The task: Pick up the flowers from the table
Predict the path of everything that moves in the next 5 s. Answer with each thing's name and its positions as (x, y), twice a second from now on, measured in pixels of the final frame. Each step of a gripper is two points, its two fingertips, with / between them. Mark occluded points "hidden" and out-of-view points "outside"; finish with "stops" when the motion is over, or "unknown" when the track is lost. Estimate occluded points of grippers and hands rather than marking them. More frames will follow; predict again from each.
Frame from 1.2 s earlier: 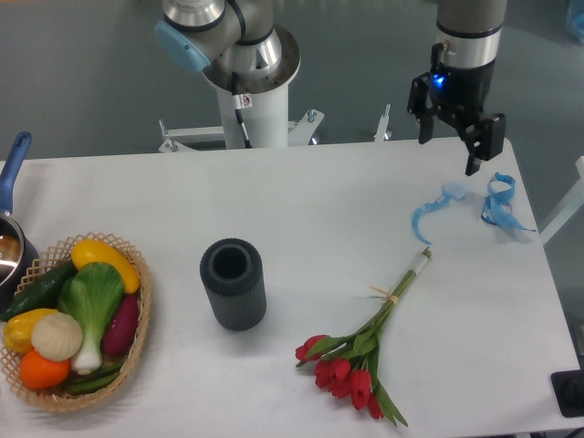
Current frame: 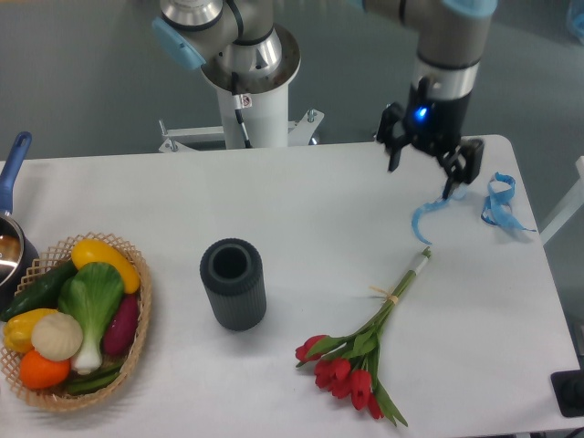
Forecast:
bouquet of red tulips: (363, 347) (363, 347) (363, 347) (363, 347) (363, 347) (363, 347) (363, 347) (363, 347) (365, 346) (370, 341) (377, 314)
gripper: (456, 186)/(403, 163) (407, 256)/(360, 228) (397, 304)/(350, 278) (391, 335)/(347, 308) (392, 344)/(348, 317) (397, 345)/(353, 318) (392, 352)/(350, 325) (385, 351)/(354, 331) (377, 347)/(360, 337) (380, 342)/(368, 335) (394, 315)/(375, 309)

